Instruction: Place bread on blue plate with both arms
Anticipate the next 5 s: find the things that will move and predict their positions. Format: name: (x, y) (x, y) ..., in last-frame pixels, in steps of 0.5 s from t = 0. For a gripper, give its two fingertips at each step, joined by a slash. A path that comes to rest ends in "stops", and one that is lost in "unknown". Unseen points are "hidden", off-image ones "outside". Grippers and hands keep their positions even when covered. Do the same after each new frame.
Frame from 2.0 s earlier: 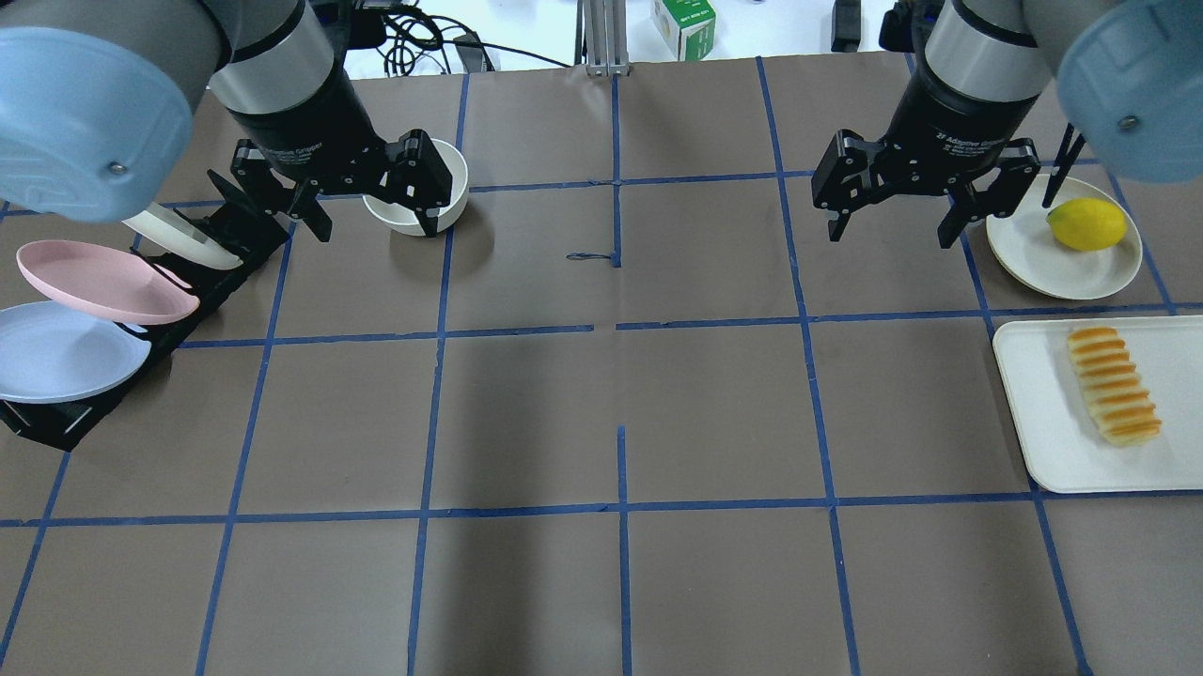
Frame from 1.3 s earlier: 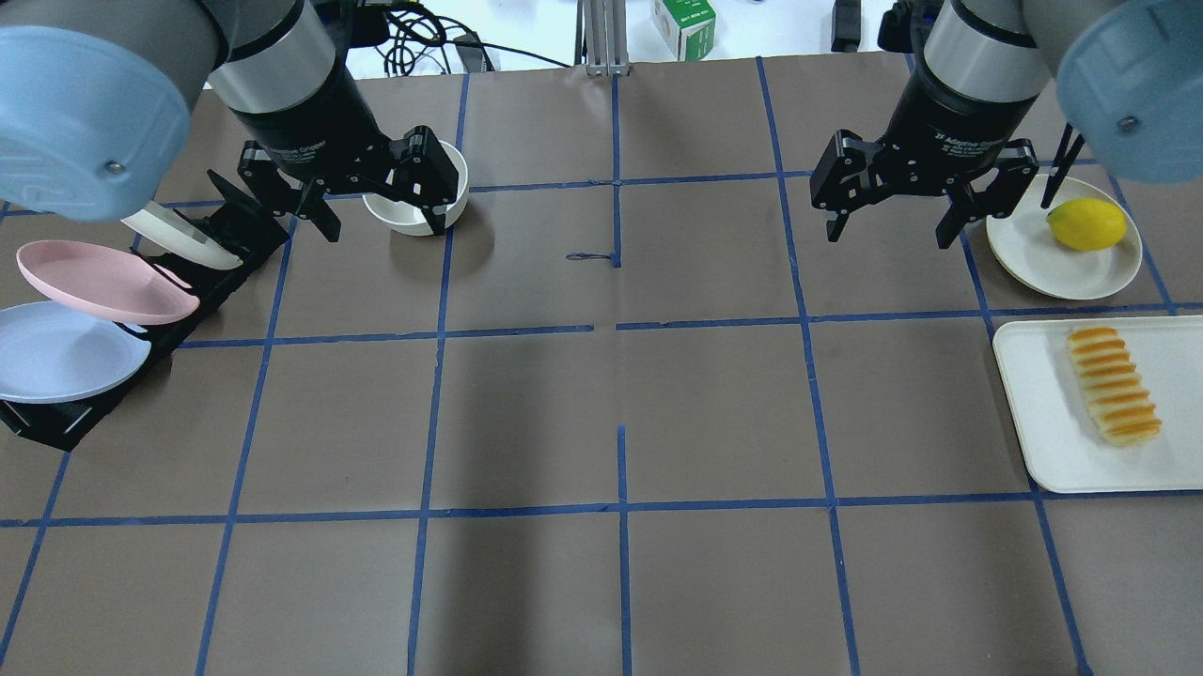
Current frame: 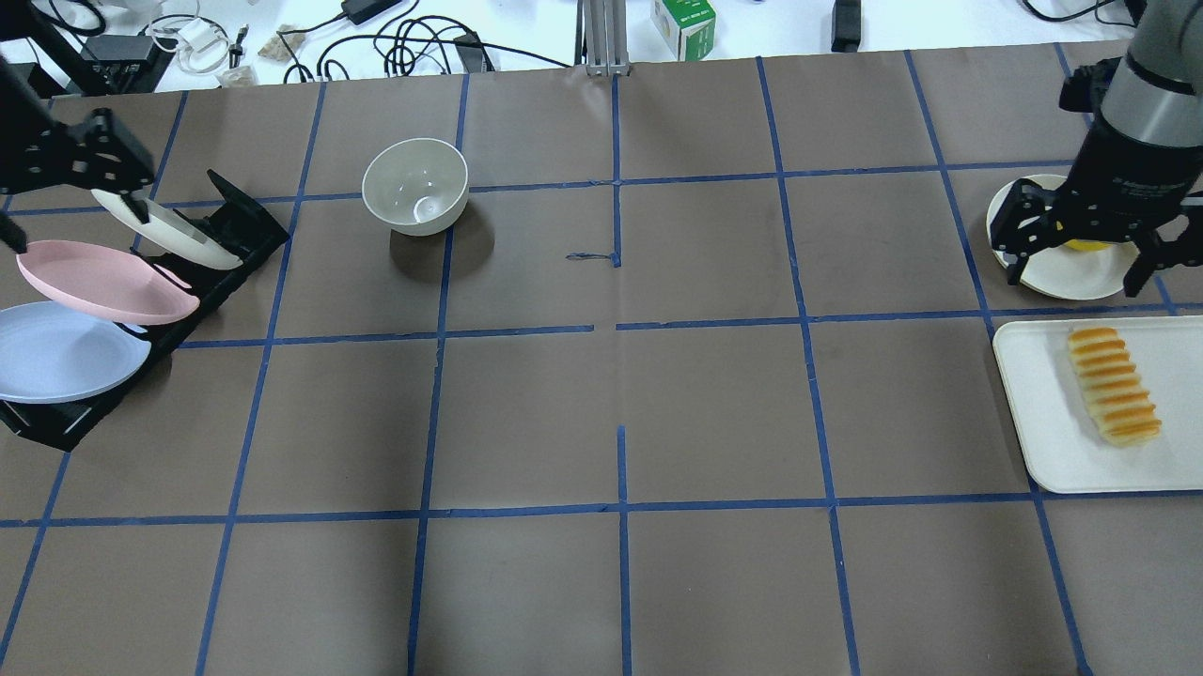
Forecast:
blue plate: (58, 351) (58, 351) (58, 351) (58, 351) (57, 351) (45, 349) (21, 348) (38, 362) (164, 342) (351, 291) (520, 273)
ridged golden bread: (1115, 385) (1115, 385) (1115, 385) (1115, 385) (1115, 385) (1115, 385) (1124, 376) (1134, 349) (1116, 304) (1087, 270) (996, 257)
robot's left gripper: (15, 248)/(128, 219) outside outside outside outside outside outside outside (15, 410)/(15, 410) (267, 305)/(267, 305) (462, 292)/(462, 292)
robot's right gripper: (1013, 280)/(1121, 291) (1089, 306)/(1191, 309) (1106, 339)/(1192, 338) (1097, 370)/(1173, 372) (1077, 386)/(1150, 390) (1076, 392)/(1139, 397) (1112, 387)/(1128, 388) (1136, 367)/(1150, 367) (1120, 324)/(1129, 324) (1080, 282)/(1089, 281) (998, 268)/(1008, 268)

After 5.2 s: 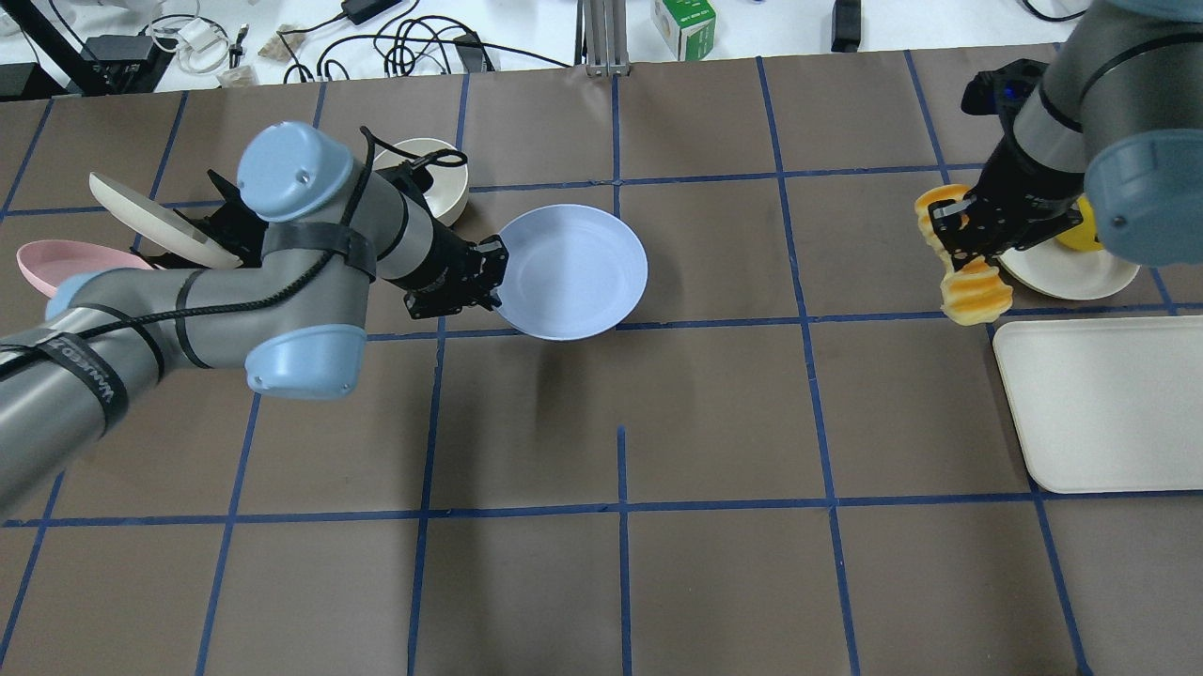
blue plate: (570, 272) (600, 304) (619, 325) stops
ridged golden bread: (962, 253) (842, 275) (740, 290) (677, 294) (621, 306) (606, 321) (605, 328) stops
robot's left gripper: (492, 300)/(492, 300) (544, 334)/(544, 334) (525, 344)/(541, 336) (471, 314)/(534, 288) (427, 259)/(504, 238) (392, 242)/(481, 232) (397, 242)/(489, 231) (362, 226)/(456, 222) (362, 208)/(456, 206) stops
robot's right gripper: (954, 267)/(964, 267) (820, 288)/(829, 288) (735, 304)/(743, 304) (672, 296)/(681, 297) (618, 314)/(626, 315) (601, 331)/(609, 332) (596, 333)/(613, 335) (581, 326)/(631, 330) (615, 280)/(688, 285) (734, 244)/(822, 251) (825, 241)/(927, 256)

